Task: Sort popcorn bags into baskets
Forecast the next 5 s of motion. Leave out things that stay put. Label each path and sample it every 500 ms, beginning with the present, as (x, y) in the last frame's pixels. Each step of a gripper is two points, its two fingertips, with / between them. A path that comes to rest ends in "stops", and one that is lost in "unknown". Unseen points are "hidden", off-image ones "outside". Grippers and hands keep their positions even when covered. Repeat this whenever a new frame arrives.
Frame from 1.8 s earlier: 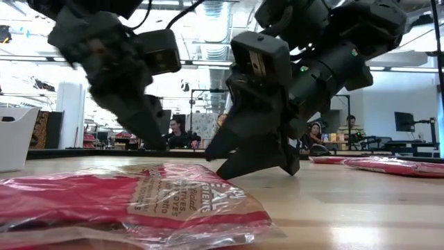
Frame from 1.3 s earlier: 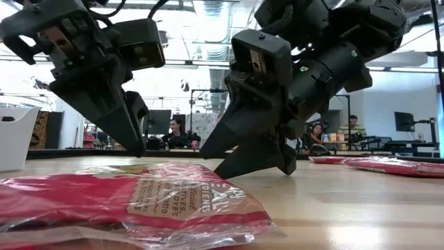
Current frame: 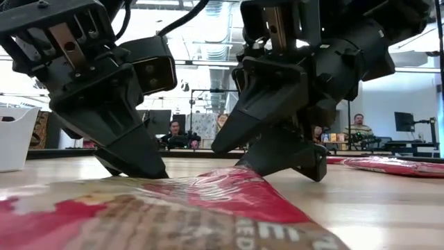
red popcorn bag: (153, 215) (220, 199) (229, 163) (212, 128) (209, 98) (210, 63) (217, 58) (224, 65) (223, 62) (228, 75) (177, 148)
robot's left gripper: (117, 227)/(105, 223) (156, 203)/(144, 201) (198, 85)/(194, 75) (194, 89)/(192, 82) (191, 72)/(191, 72) (195, 34)/(195, 34) (202, 23)/(203, 21) (230, 34)/(231, 9) (240, 43)/(240, 28) (228, 47)/(228, 46) (148, 30)/(148, 30)
robot's right gripper: (221, 159)/(237, 190) (232, 169)/(232, 170) (223, 99)/(223, 99) (204, 49)/(204, 49) (246, 27)/(248, 41) (261, 34)/(256, 58) (254, 60)/(254, 61) (275, 68)/(274, 69) (270, 62)/(269, 63) (257, 56)/(256, 58) (243, 57)/(247, 67)

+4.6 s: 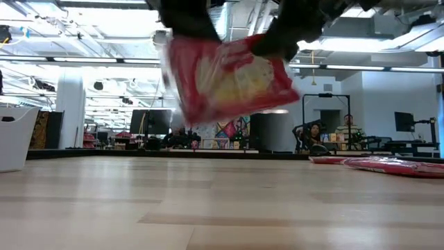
red popcorn bag: (229, 78) (164, 166) (170, 165) (174, 164) (165, 134) (154, 91) (148, 66) (144, 50) (139, 34) (101, 33) (40, 43)
robot's left gripper: (224, 48)/(224, 48) (145, 25)/(145, 25) (141, 138)/(143, 137) (135, 172)/(136, 178) (129, 134)/(131, 136) (149, 52)/(148, 24) (143, 41)/(146, 13) (145, 49)/(147, 27) (148, 34)/(148, 32) (101, 41)/(101, 41) outside
robot's right gripper: (254, 53)/(252, 57) (243, 59)/(246, 69) (242, 142)/(250, 149) (210, 150)/(219, 169) (212, 140)/(212, 142) (199, 70)/(199, 71) (197, 53)/(197, 54) (194, 39)/(194, 41) (188, 17)/(188, 19) (188, 22)/(191, 33) (201, 81)/(210, 91)

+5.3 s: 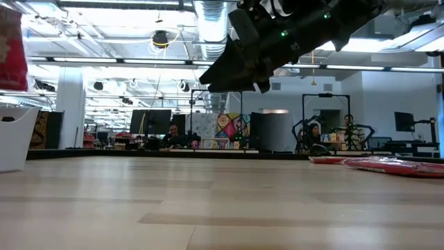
red popcorn bag: (349, 160) (349, 160) (349, 160) (349, 160) (349, 160) (349, 160) (349, 160) (349, 160) (349, 160) (327, 160) (296, 163)
robot's left gripper: outside outside outside outside outside outside (27, 43)/(34, 41) (157, 98)/(161, 95) (180, 97)/(185, 95) (179, 96)/(185, 94) (183, 112)/(190, 111)
robot's right gripper: (201, 82)/(210, 91) (202, 85)/(211, 93) (205, 90)/(214, 97) (206, 91)/(214, 98) (207, 93)/(215, 99) (207, 94)/(215, 100) (242, 110)/(248, 111) (332, 126)/(337, 119) (334, 155)/(338, 152) (324, 167)/(328, 166) (302, 126)/(305, 128)

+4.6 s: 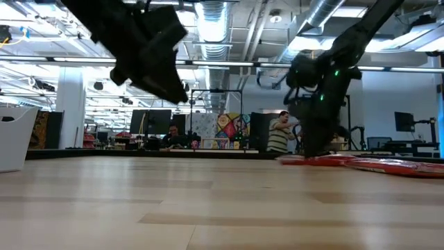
red popcorn bag: (319, 160) (291, 163) (291, 163) (283, 162) (264, 126) (255, 100) (255, 99) (253, 102) (213, 82) (147, 48) (93, 22)
robot's left gripper: (180, 100)/(186, 98) (185, 111)/(191, 109) (187, 108)/(194, 107) (188, 107)/(194, 105) (189, 109)/(196, 109) (221, 92)/(229, 89) (225, 60)/(231, 50) (230, 84)/(235, 75) (204, 68)/(204, 68) (99, 15)/(99, 15) outside
robot's right gripper: (309, 160)/(313, 161) (308, 131)/(312, 133) (315, 146)/(329, 159) (310, 171)/(320, 176) (294, 125)/(294, 125) (289, 93)/(289, 93) (291, 94)/(291, 94) (286, 90)/(286, 90) (265, 79)/(267, 78) (198, 51)/(205, 73) (173, 29)/(175, 60)

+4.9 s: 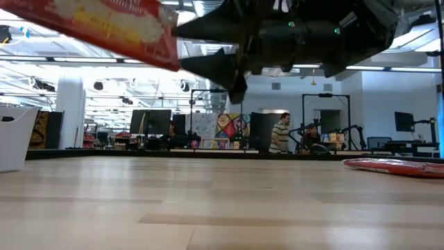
red popcorn bag: (94, 21) (90, 27) (87, 32) (80, 27) (49, 31) (3, 48) (3, 76) (2, 93) (0, 103) (0, 107) (0, 111)
robot's left gripper: outside outside outside (122, 7)/outside (53, 14)/(54, 13) outside outside outside outside outside outside
robot's right gripper: (173, 38)/(176, 68) (172, 40)/(173, 53) (171, 48)/(171, 48) (167, 52)/(167, 52) (166, 58)/(167, 64) (179, 102)/(185, 114) (183, 111)/(188, 120) (187, 117)/(191, 126) (188, 120)/(193, 128) (191, 125)/(196, 133) (193, 127)/(199, 136)

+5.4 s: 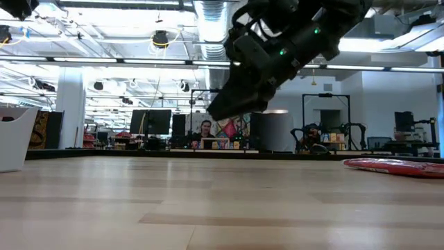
red popcorn bag: (401, 167) (401, 167) (396, 168) (370, 170) (345, 172) (321, 174) (313, 173) (298, 163) (280, 131) (203, 94) (126, 57)
robot's left gripper: outside outside (112, 44)/(119, 37) (179, 109)/(184, 106) (184, 113)/(189, 111) (207, 104)/(214, 98) (228, 155)/(236, 152) (231, 141)/(238, 138) (255, 68)/(259, 58) (245, 64)/(245, 58) (156, 46)/(157, 46)
robot's right gripper: (207, 114)/(213, 121) (238, 129)/(241, 132) (340, 140)/(344, 140) (420, 160)/(432, 158) (376, 154)/(378, 158) (355, 125)/(356, 133) (363, 161)/(368, 181) (345, 180)/(344, 181) (314, 113)/(314, 113) (286, 69)/(285, 69) (264, 48)/(267, 44)

